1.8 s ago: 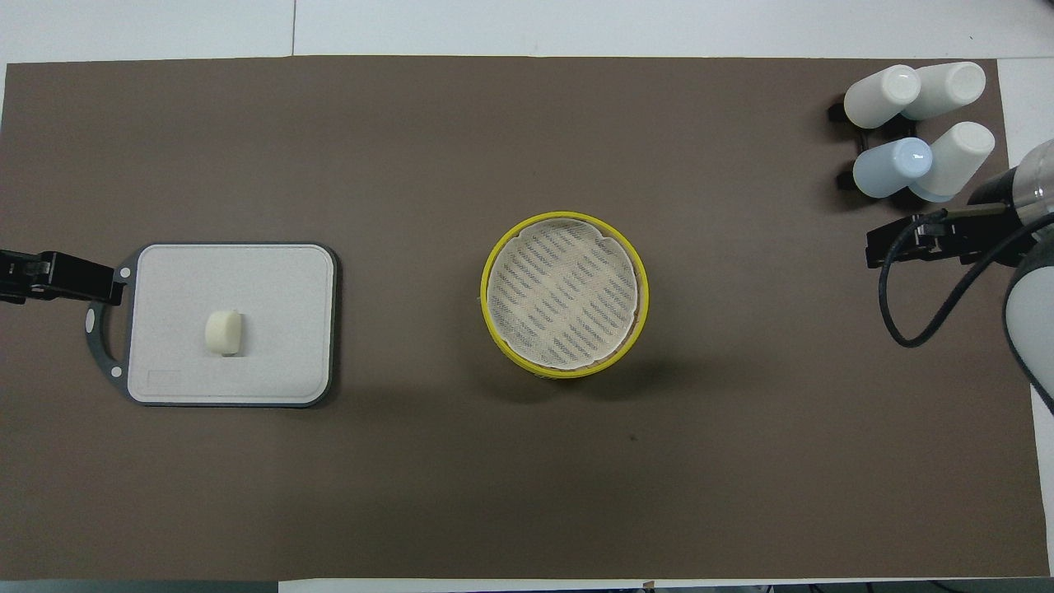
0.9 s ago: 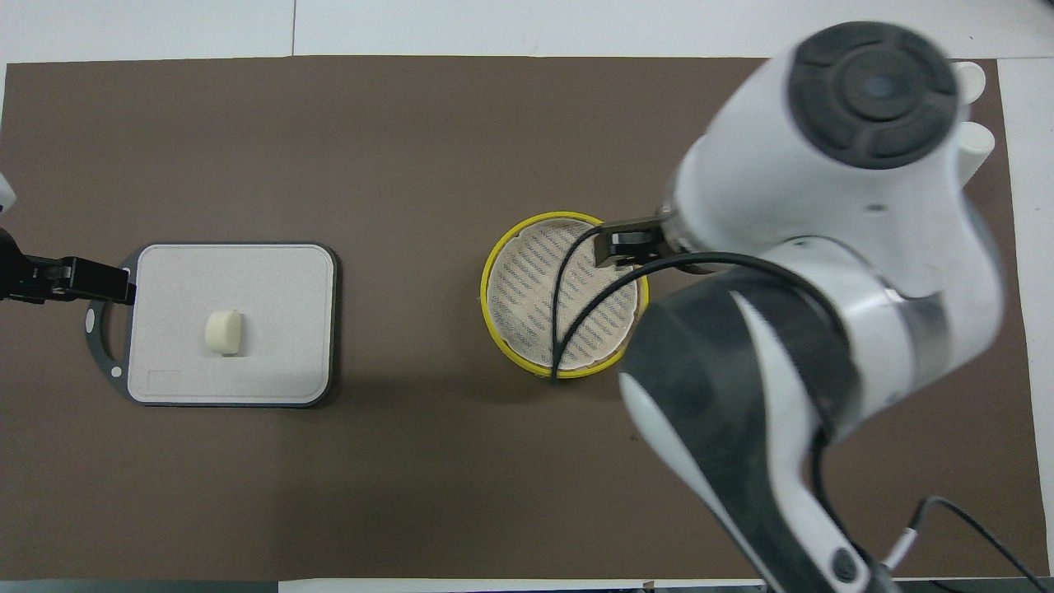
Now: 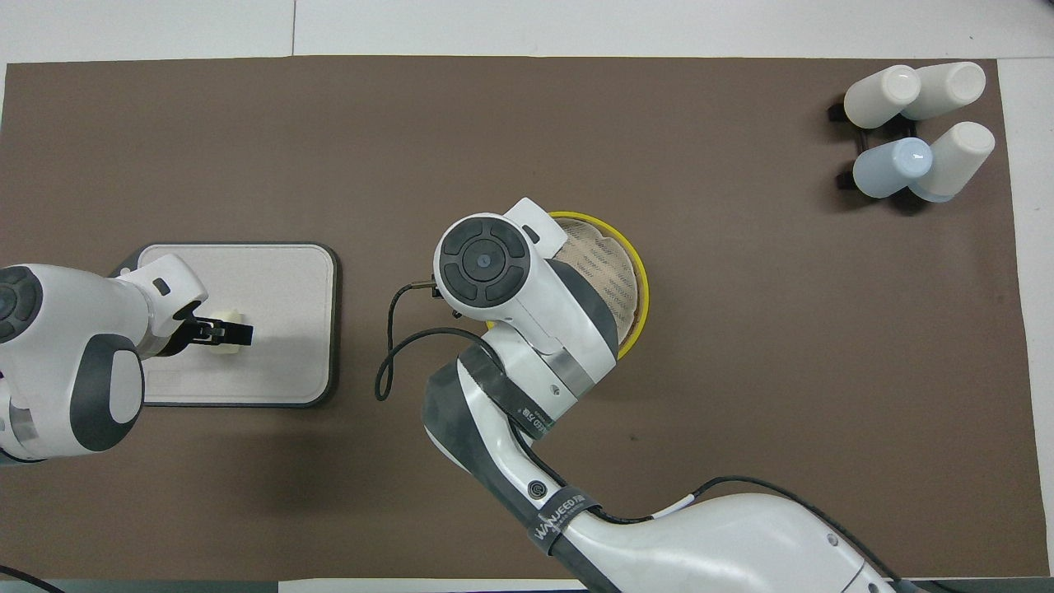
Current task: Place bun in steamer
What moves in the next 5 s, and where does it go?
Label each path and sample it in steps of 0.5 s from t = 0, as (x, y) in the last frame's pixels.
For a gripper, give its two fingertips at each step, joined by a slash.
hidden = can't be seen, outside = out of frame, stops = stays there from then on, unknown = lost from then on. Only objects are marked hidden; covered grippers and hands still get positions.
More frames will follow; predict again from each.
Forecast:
small white bun: (224, 333) (224, 332) (219, 323) hidden hidden hidden (552, 308) hidden hidden hidden hidden
yellow-rimmed woven steamer lid: (565, 293) (576, 289) (724, 235) (877, 210) (982, 194) (980, 196) (915, 210) (750, 236) (582, 268) (575, 277) (570, 283)
robot's left gripper: (241, 332)/(182, 328) (245, 336)/(196, 332) (226, 326)/(213, 325) (372, 246)/(356, 251) (558, 306)/(543, 309) (568, 305)/(539, 314) (519, 276)/(458, 301) (229, 260)/(152, 276) (126, 283)/(39, 288) (106, 294)/(16, 297) (108, 295)/(19, 298)
robot's right gripper: (524, 287)/(461, 289) (504, 301)/(479, 303) (632, 236)/(624, 237) (826, 239)/(818, 242) (871, 237)/(864, 240) (867, 240)/(860, 244) (850, 244)/(844, 247) (596, 253)/(588, 255) (505, 284)/(498, 285) (498, 293)/(492, 294) (492, 297)/(485, 298)

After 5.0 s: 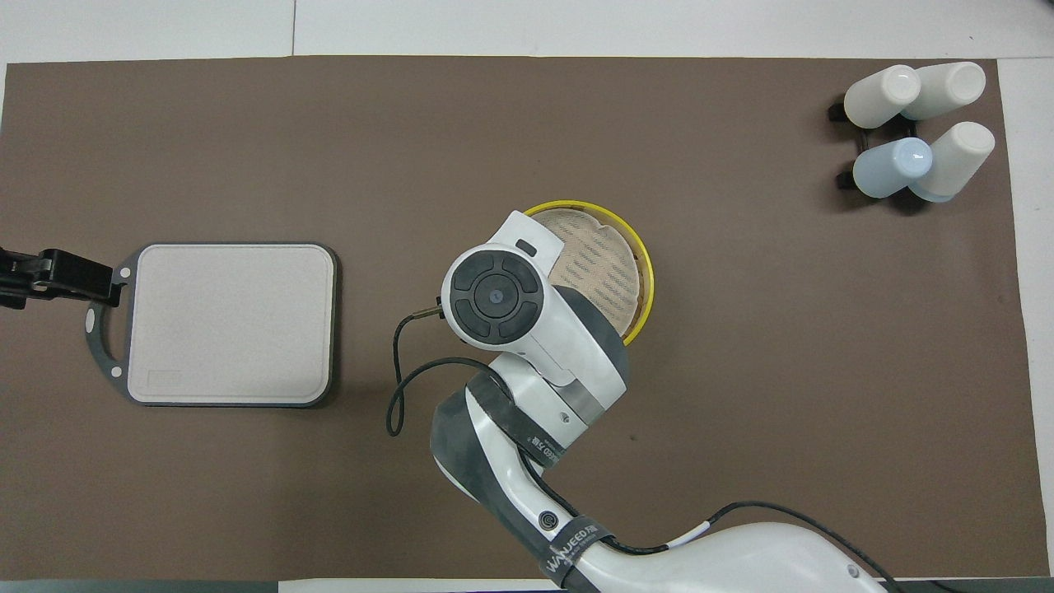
robot's right gripper: (492, 297)/(485, 299) (486, 309)/(479, 310) (500, 304)/(469, 310) (661, 217)/(588, 218) (886, 223)/(803, 230) (916, 234)/(832, 241) (946, 244)/(858, 254) (994, 239)/(905, 242) (978, 235)/(889, 241) (970, 236)/(882, 242) (962, 235)/(875, 243)

